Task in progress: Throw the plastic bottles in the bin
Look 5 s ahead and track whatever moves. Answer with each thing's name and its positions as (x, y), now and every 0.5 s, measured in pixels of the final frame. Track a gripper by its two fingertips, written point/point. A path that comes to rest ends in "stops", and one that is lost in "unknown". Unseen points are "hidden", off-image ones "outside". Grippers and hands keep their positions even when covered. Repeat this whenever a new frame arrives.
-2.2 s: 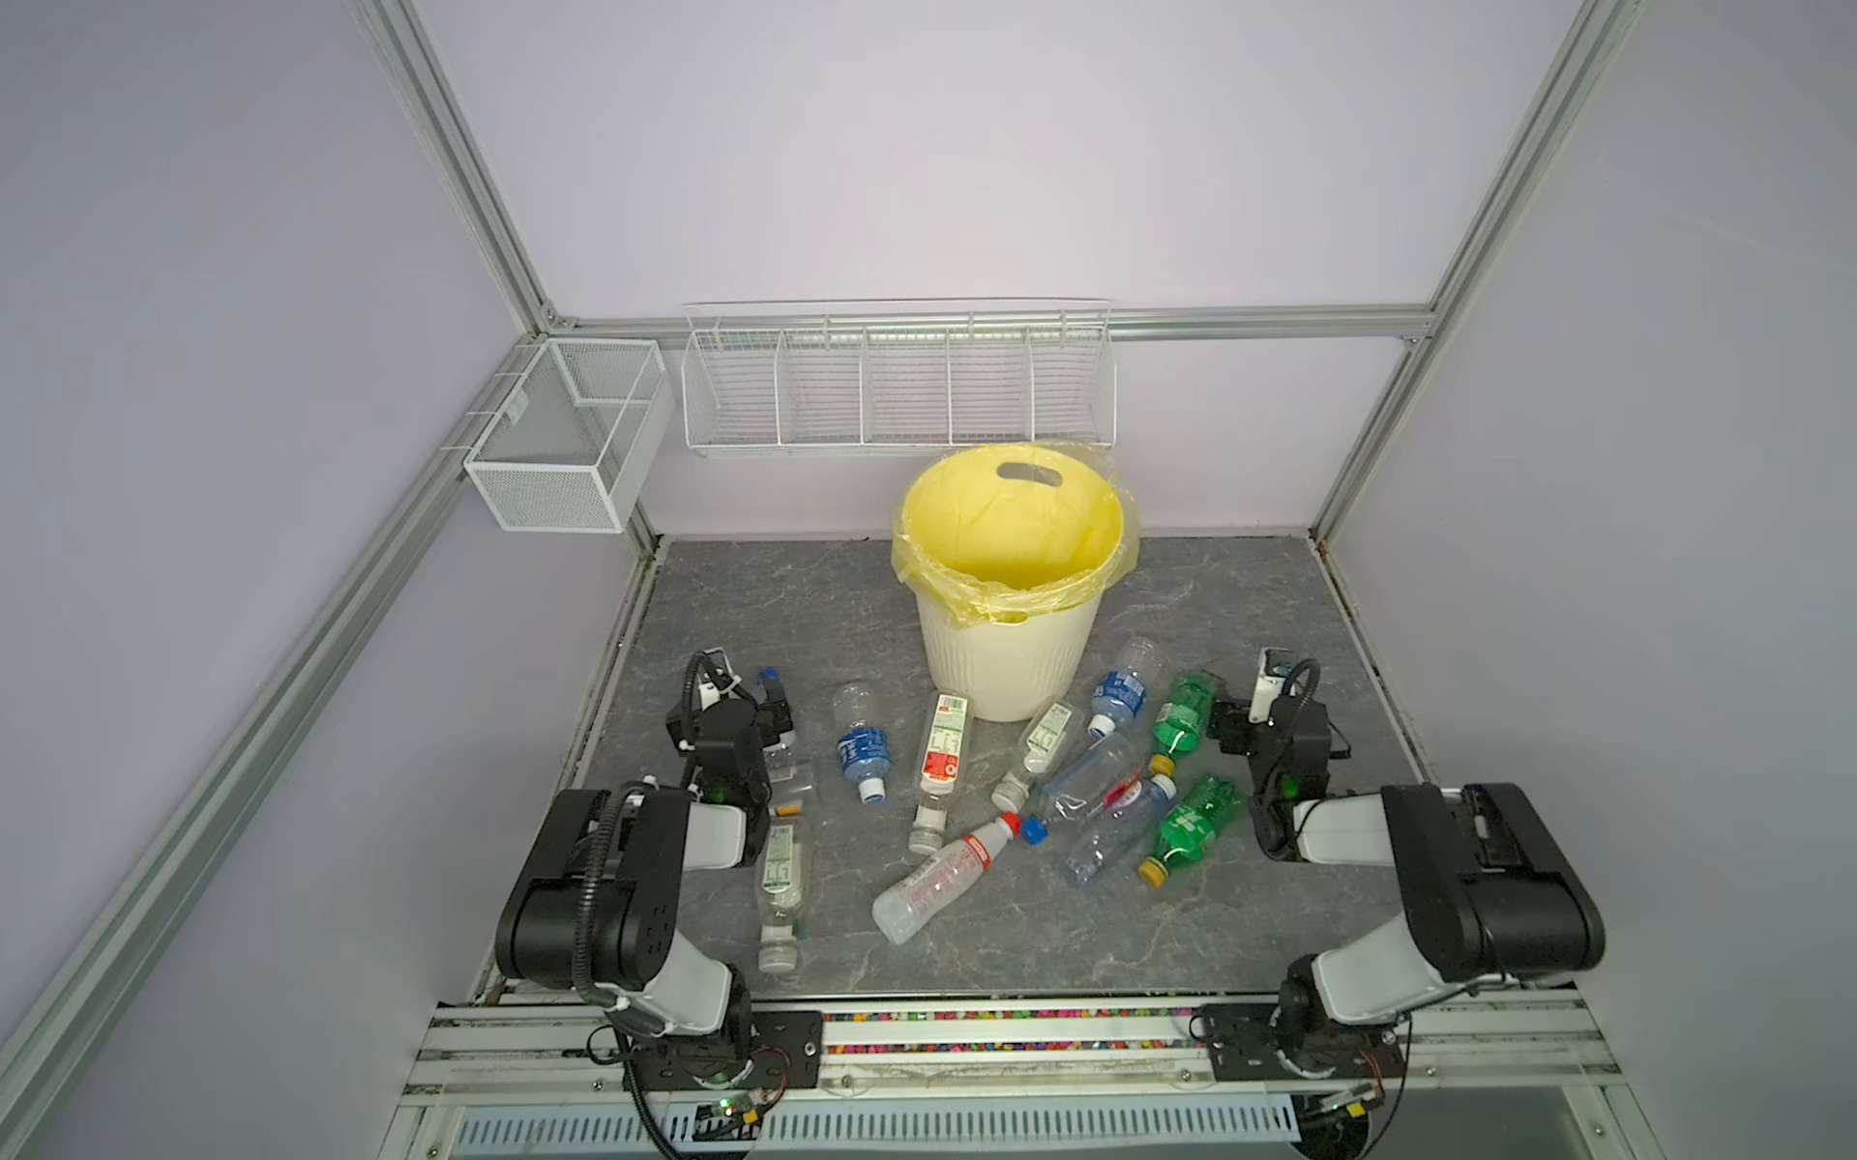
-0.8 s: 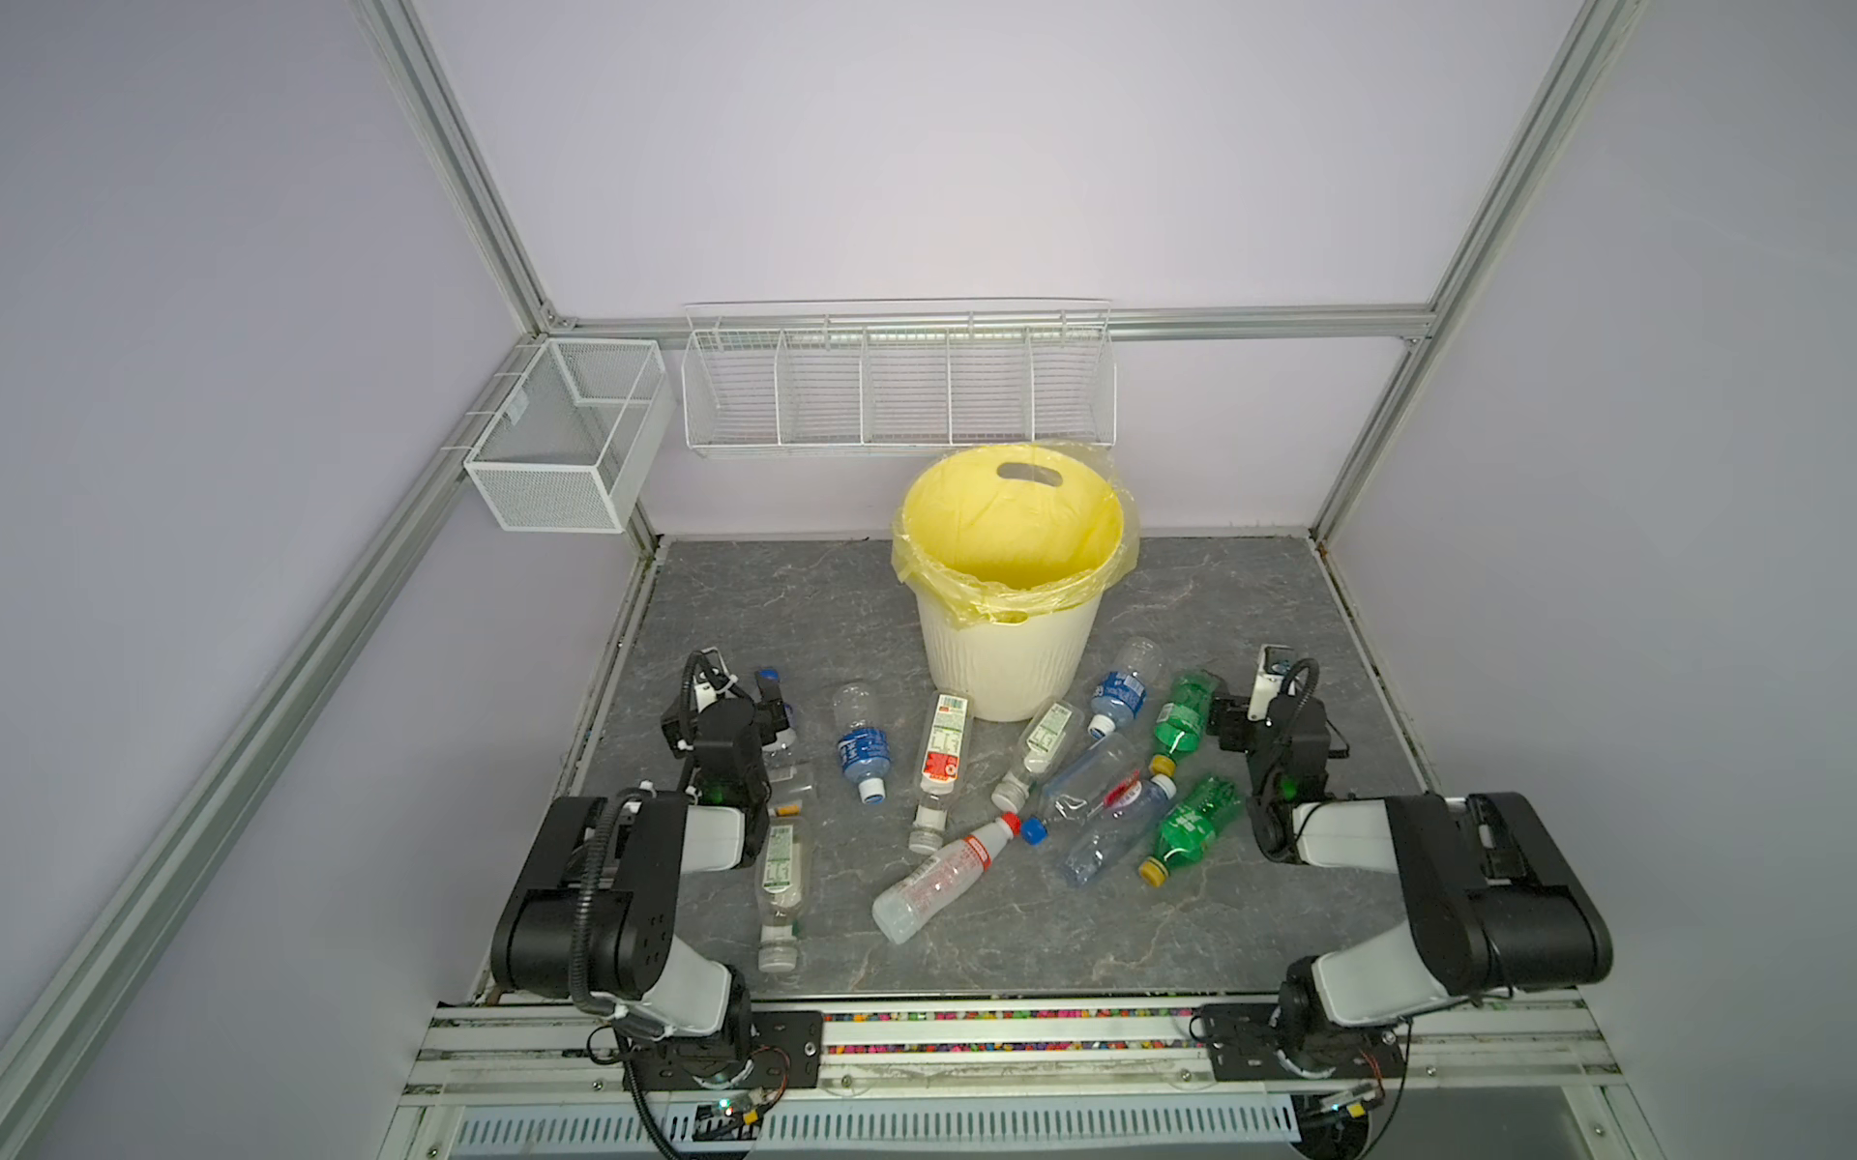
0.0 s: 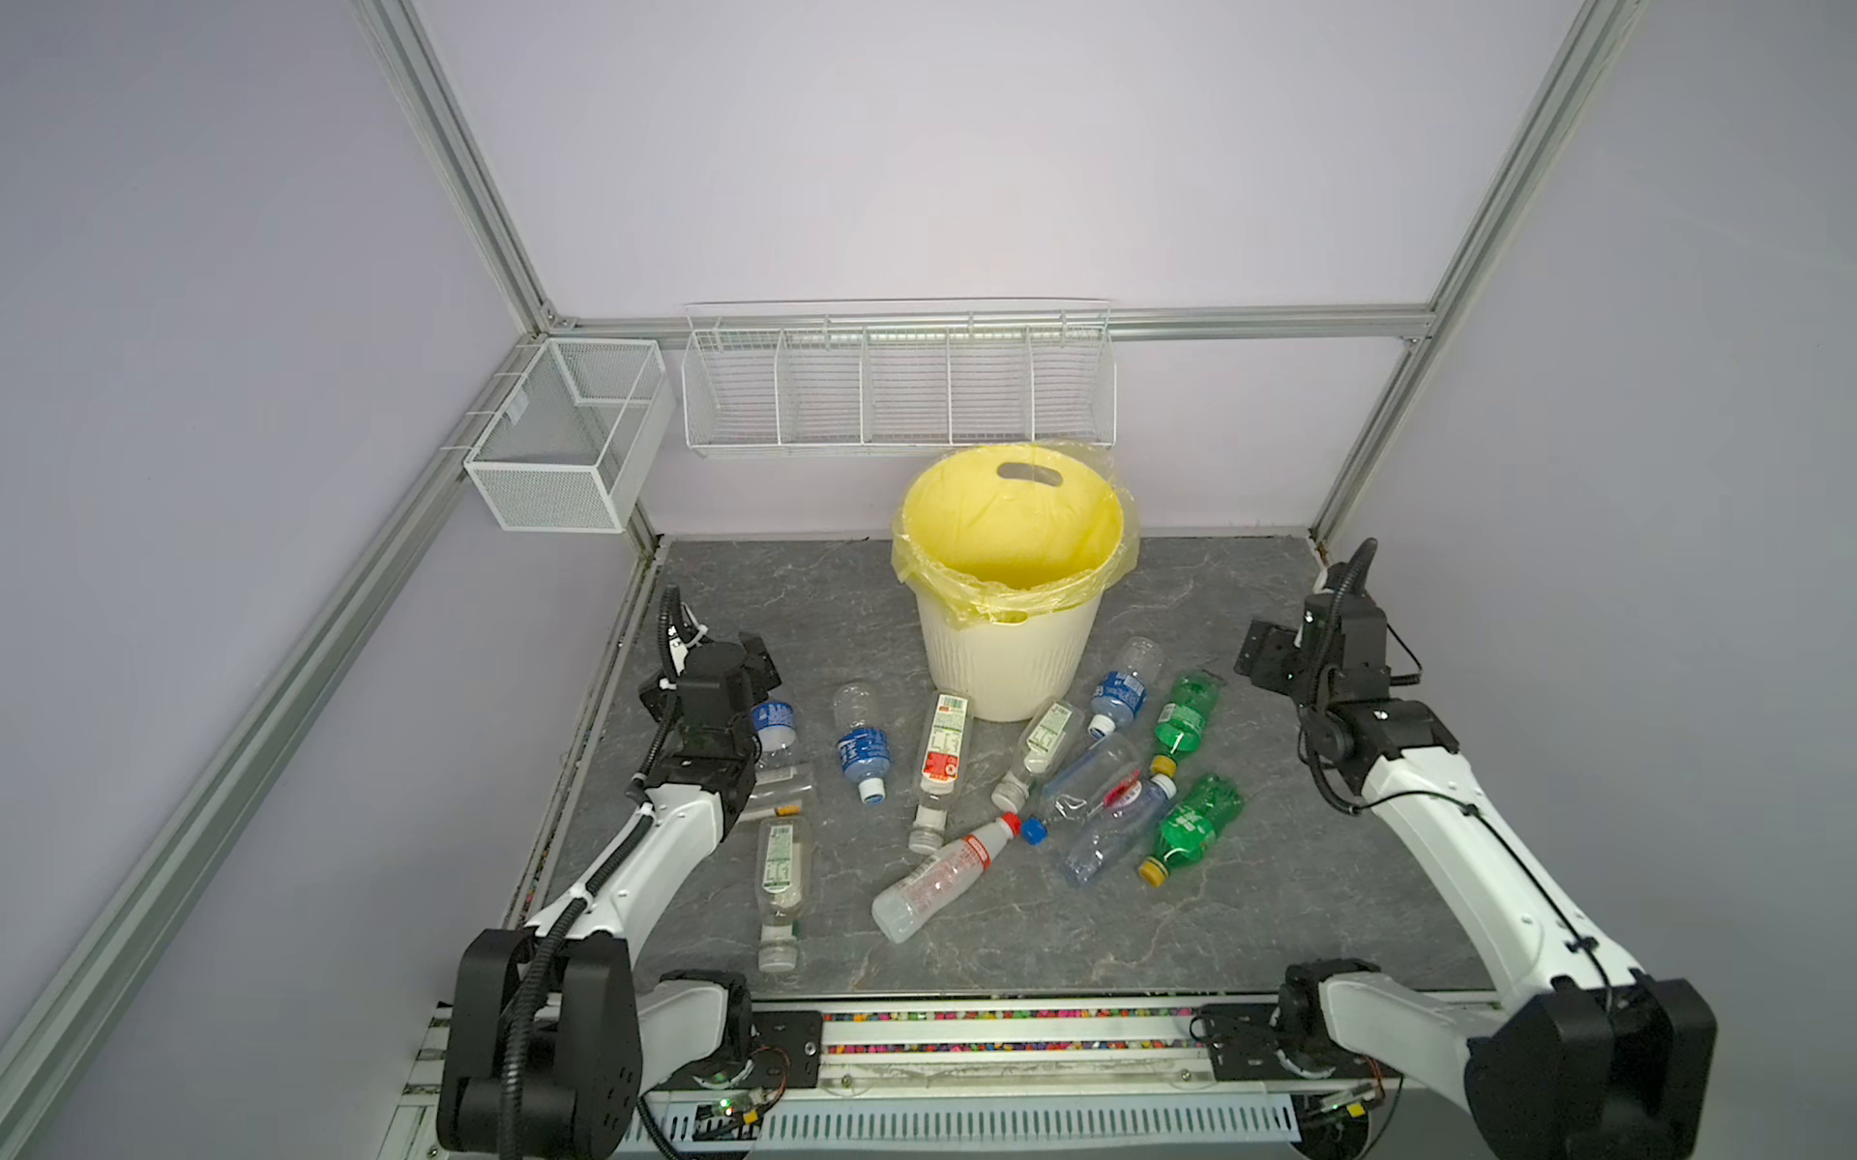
green bottle with yellow cap: (1190, 826) (1190, 826) (1190, 826) (1190, 826) (1190, 827) (1195, 833) (1202, 839) (1211, 834) (1219, 811) (1219, 763) (1214, 705)
left gripper: (650, 684)/(757, 641) (734, 706)/(808, 661) (876, 762)/(880, 716) (901, 786)/(899, 738) (916, 803)/(914, 755) stops
right gripper: (1242, 664)/(1256, 623) (1229, 730)/(1247, 686) (1222, 788)/(1239, 744) (1212, 807)/(1233, 764) (1199, 819)/(1223, 775) (1186, 816)/(1210, 770) (1191, 819)/(1211, 774) (1196, 815)/(1219, 772) (1205, 795)/(1232, 755) (1210, 754)/(1239, 716) (1212, 706)/(1227, 669)

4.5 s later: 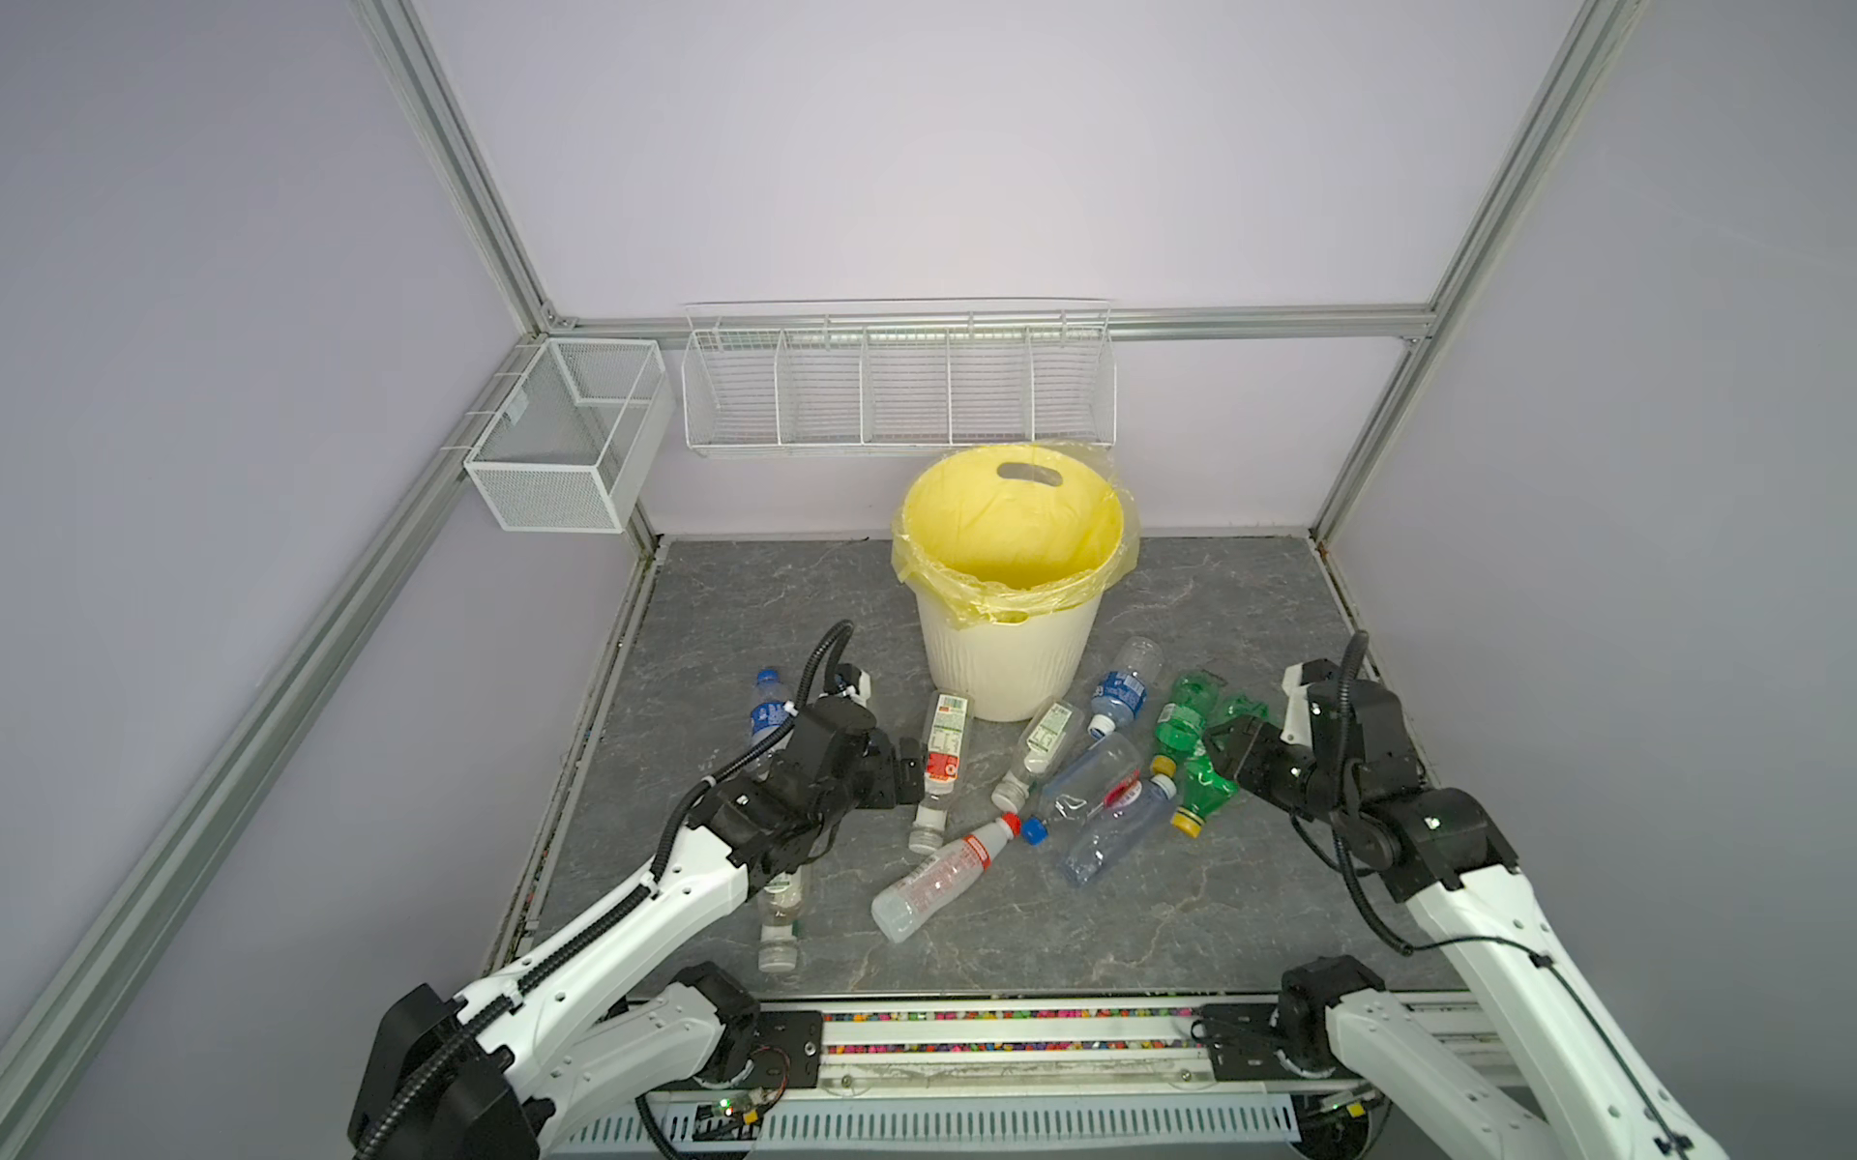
green bottle with yellow cap: (1219, 763) (1214, 705) (1211, 648) (1216, 644) (1166, 576) (1054, 538) (981, 586) hidden hidden hidden hidden
left gripper: (920, 795)/(920, 745) (922, 795)/(920, 745) (924, 795)/(921, 745) (926, 795)/(923, 745) (927, 795)/(924, 745) (928, 795)/(926, 744) (923, 799)/(922, 745) (917, 806)/(917, 751) (937, 800)/(937, 748) (955, 794)/(956, 744) (958, 793)/(964, 736)
right gripper: (1210, 754)/(1239, 716) (1212, 706)/(1227, 669) (1214, 661)/(1212, 620) (1224, 665)/(1210, 619) (1175, 600)/(1156, 552) (1105, 514)/(1084, 465) (1109, 568)/(1089, 522) (1161, 682)/(1138, 636) (1189, 758)/(1168, 707) (1210, 818)/(1193, 763) (1210, 821)/(1196, 767)

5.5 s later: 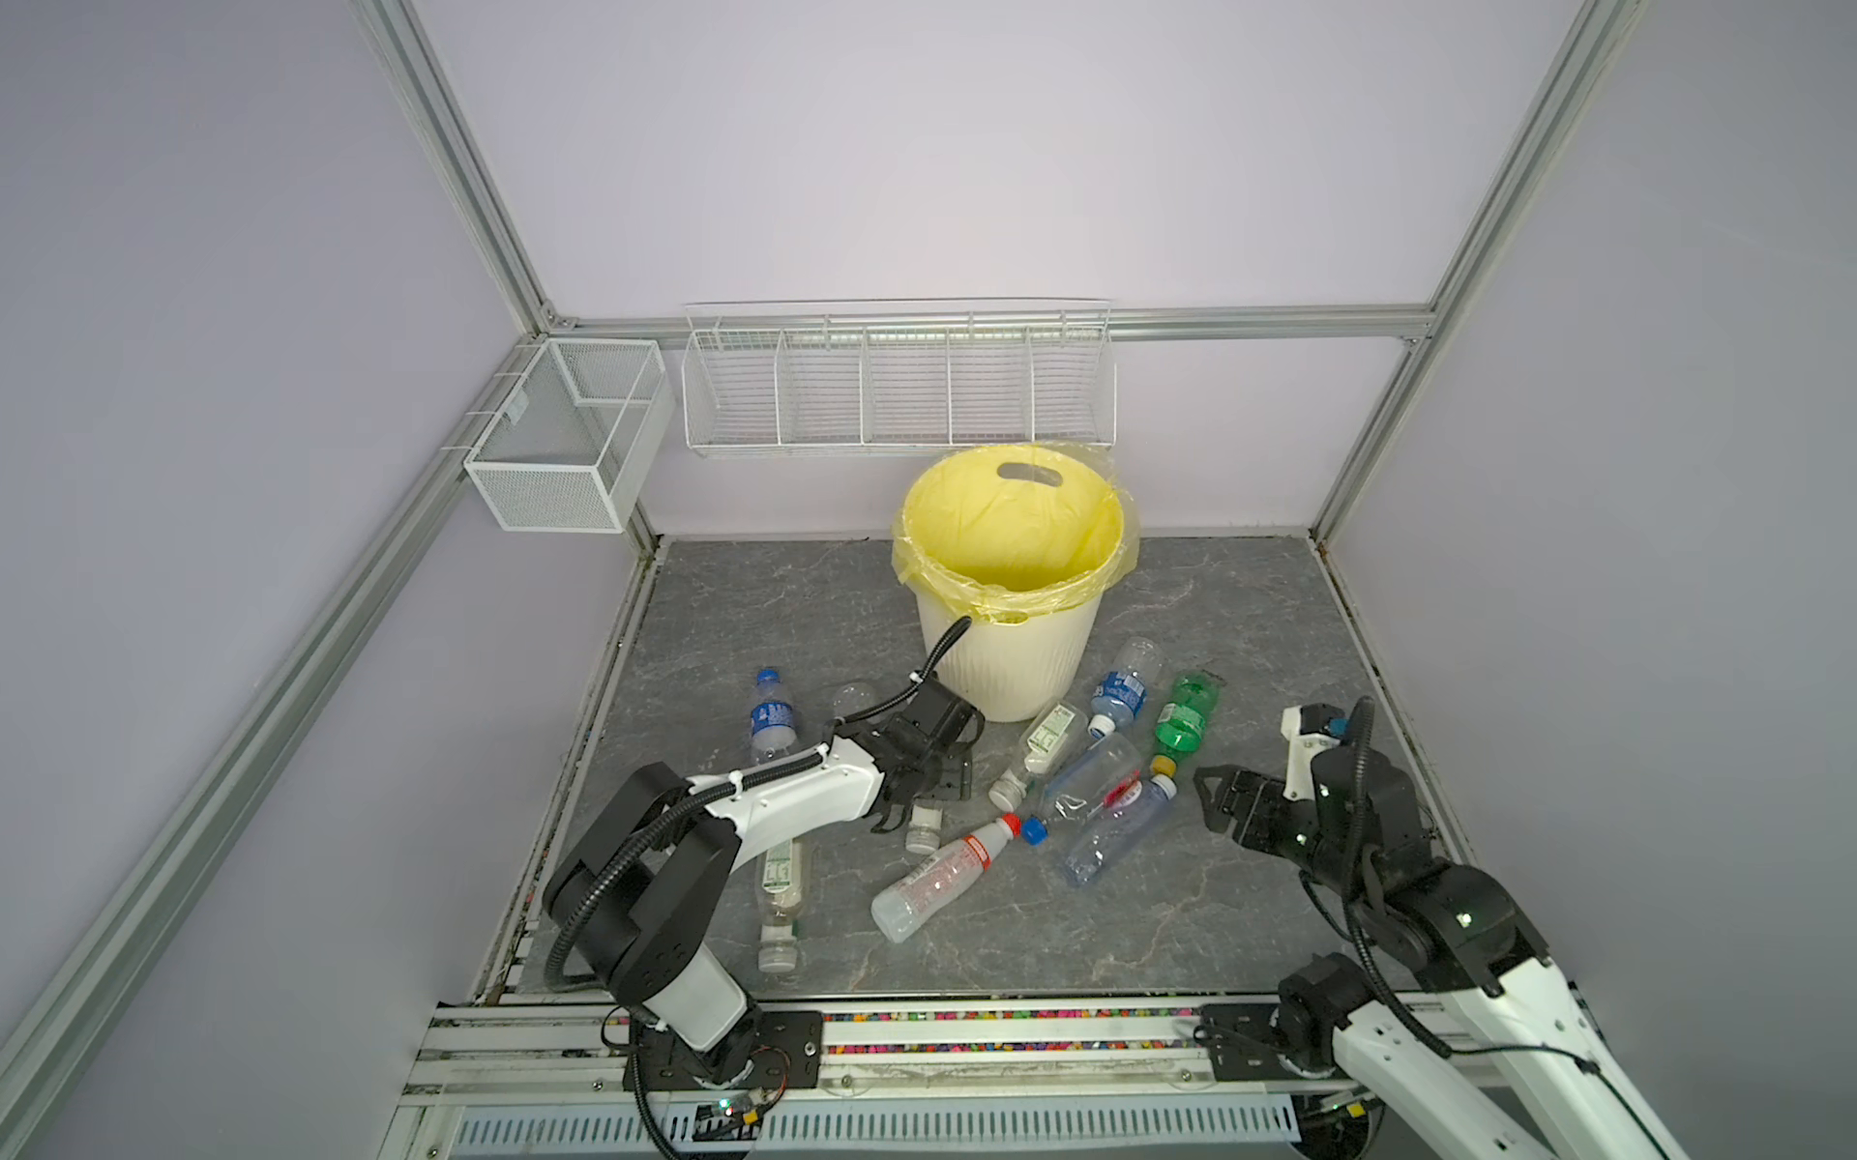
square bottle with red and white label: (934, 771) (934, 765) (932, 756) (921, 745) (910, 743) (898, 730) (888, 701) (889, 654) (888, 620) (900, 601) (995, 490)
left gripper: (960, 792)/(972, 728) (957, 784)/(969, 725) (952, 776)/(963, 721) (941, 774)/(949, 719) (929, 780)/(934, 726) (916, 777)/(919, 725) (904, 756)/(909, 698) (902, 720)/(912, 652) (900, 696)/(912, 620) (920, 669)/(930, 593) (1027, 528)/(1033, 462)

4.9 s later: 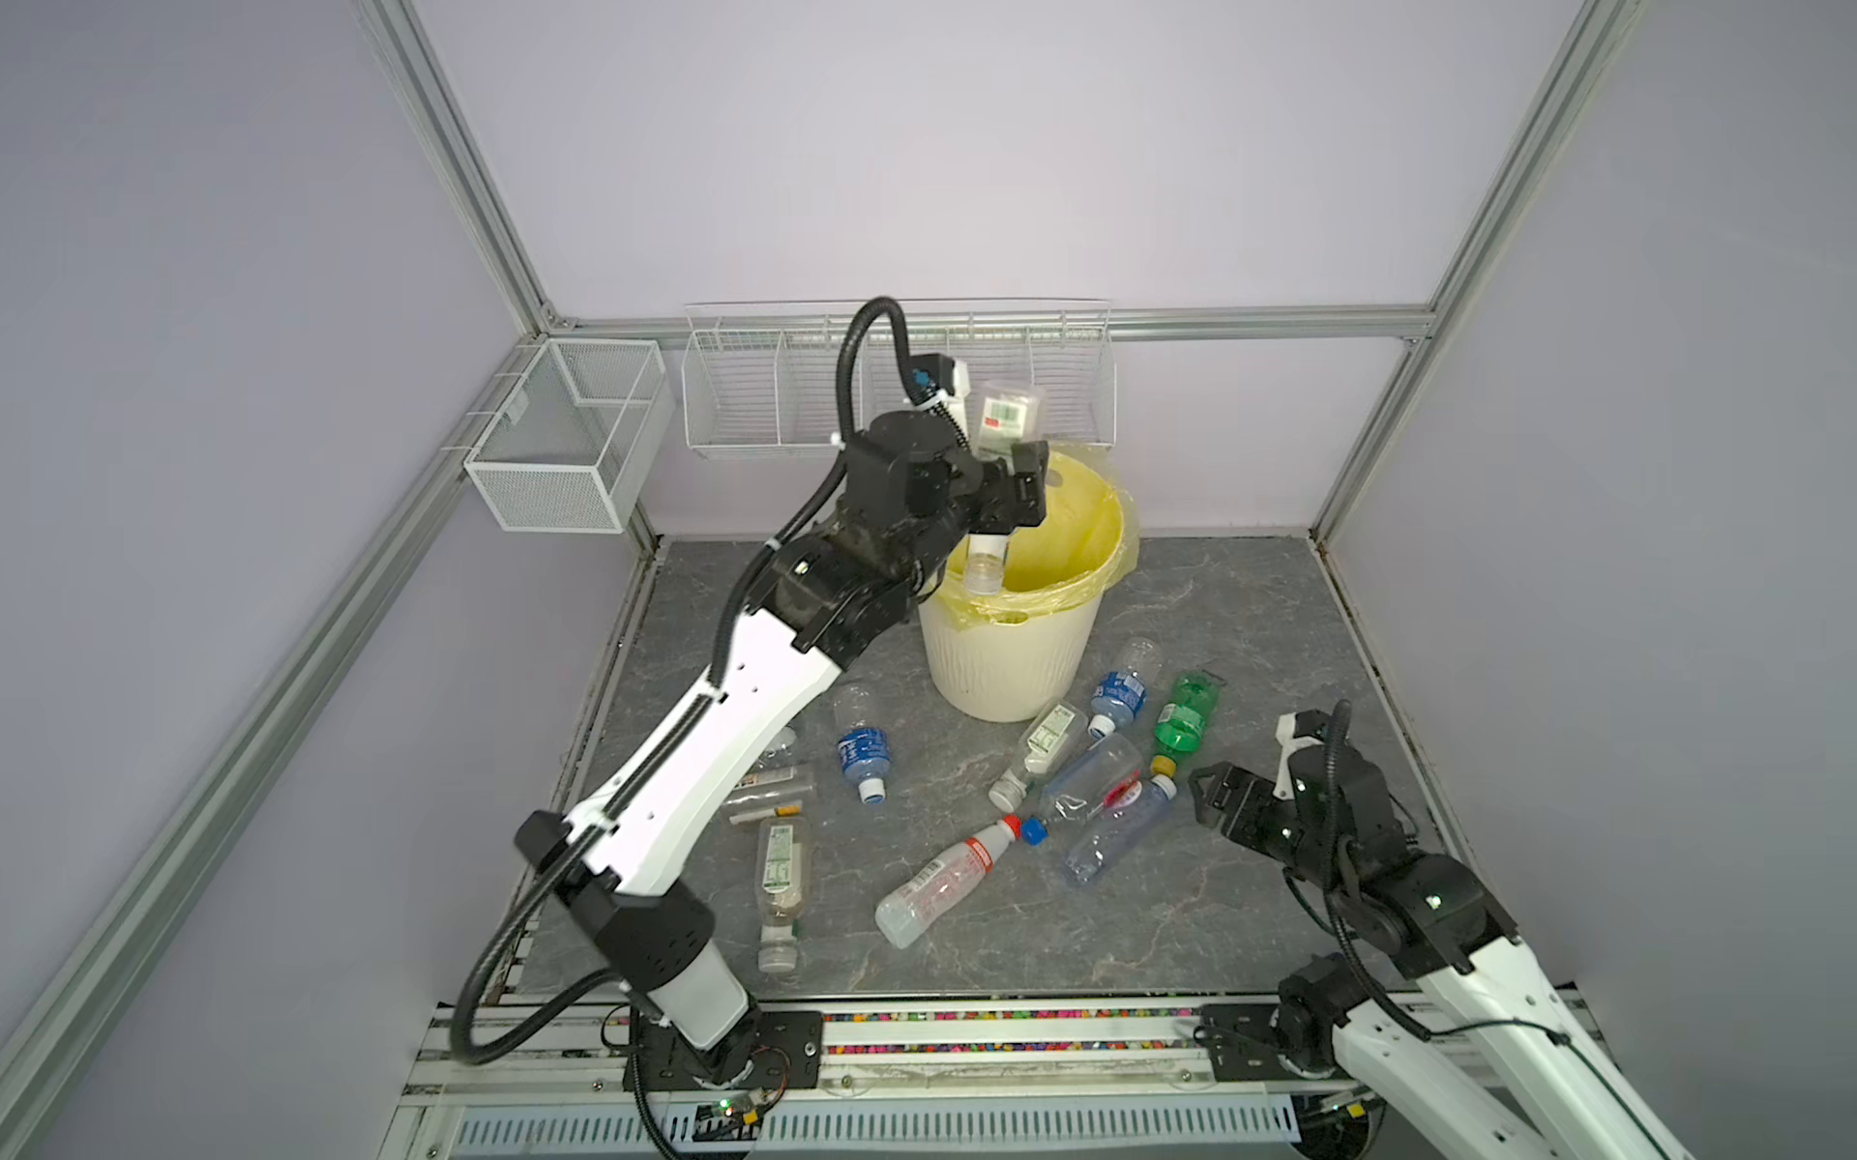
left gripper: (1036, 516)/(1042, 449) (994, 577)/(999, 511) (951, 637)/(957, 573) (932, 694)/(943, 631) (922, 742)/(928, 683) (920, 756)/(926, 701) (920, 776)/(926, 721) stops
right gripper: (1201, 821)/(1196, 771) (1204, 826)/(1198, 777) (1207, 831)/(1201, 782) (1201, 832)/(1198, 786) (1184, 832)/(1196, 788) (1162, 830)/(1185, 786) (1134, 817)/(1158, 774) (1116, 807)/(1142, 764) (1114, 814)/(1140, 775) (1119, 827)/(1145, 787) (1128, 833)/(1153, 794)

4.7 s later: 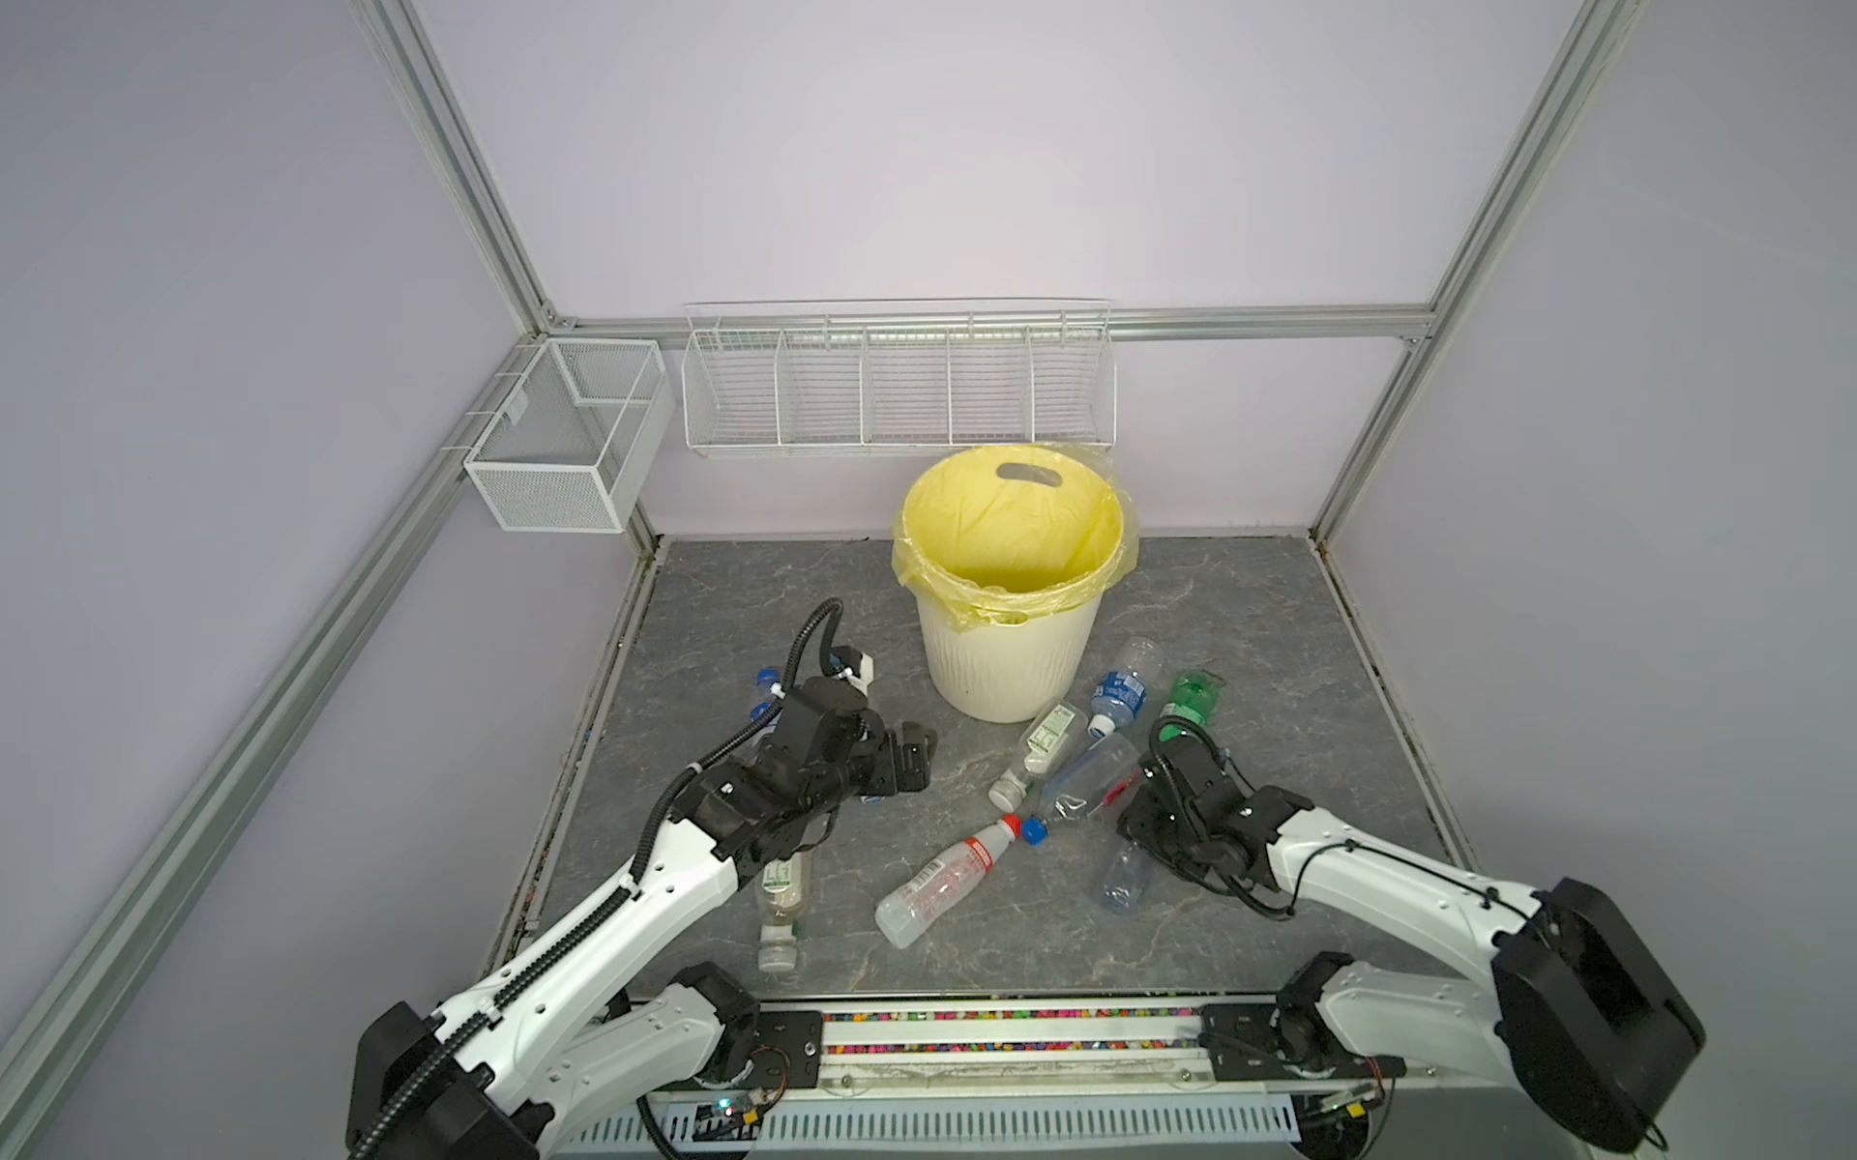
clear bottle with white cap: (1140, 847) (1151, 847) (1155, 833) (1161, 806) (1168, 741) (1168, 672) (1170, 631) (1175, 638) (1101, 602) (1008, 548) (1042, 574)
right gripper: (1120, 829)/(1146, 789) (1134, 835)/(1157, 797) (1135, 827)/(1158, 786) (1140, 795)/(1164, 751) (1146, 738)/(1160, 695) (1148, 680)/(1151, 635) (1157, 653)/(1148, 601) (1164, 667)/(1151, 612) (1105, 593)/(1094, 540) (1043, 481)/(1035, 430) (1122, 586)/(1104, 532)

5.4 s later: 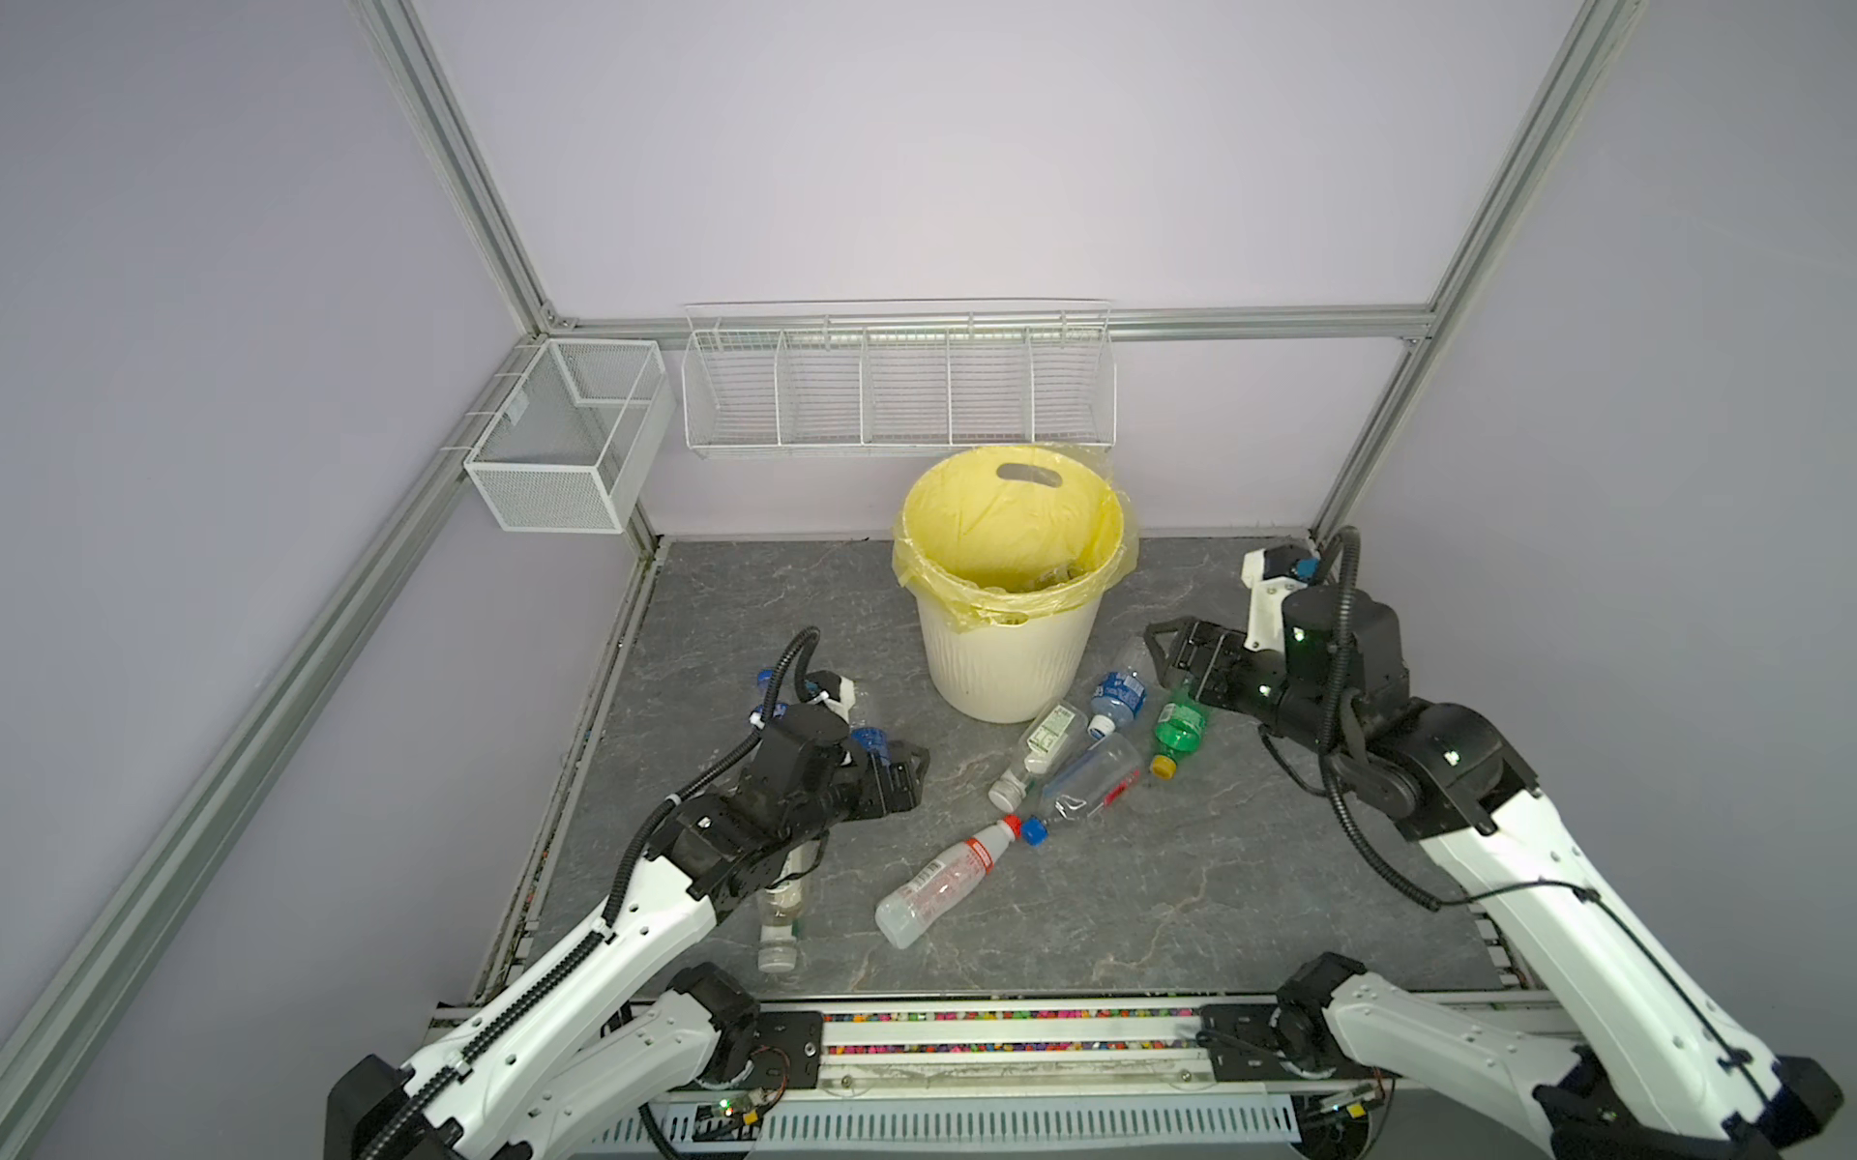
left gripper: (914, 803)/(920, 751) (946, 828)/(956, 775) (977, 843)/(989, 788) (1007, 848)/(1022, 794) (1033, 849)/(1051, 797) (1058, 846)/(1079, 794) (1082, 844)/(1103, 793) (1105, 842)/(1128, 792) (1110, 843)/(1133, 792) (1105, 846)/(1128, 794) (1097, 850)/(1120, 797)
right gripper: (1164, 681)/(1149, 629) (1174, 751)/(1165, 699) (1181, 754)/(1190, 705) (1190, 745)/(1211, 702) (1196, 750)/(1221, 707) (1200, 750)/(1226, 706) (1206, 754)/(1232, 711) (1211, 759)/(1238, 715) stops

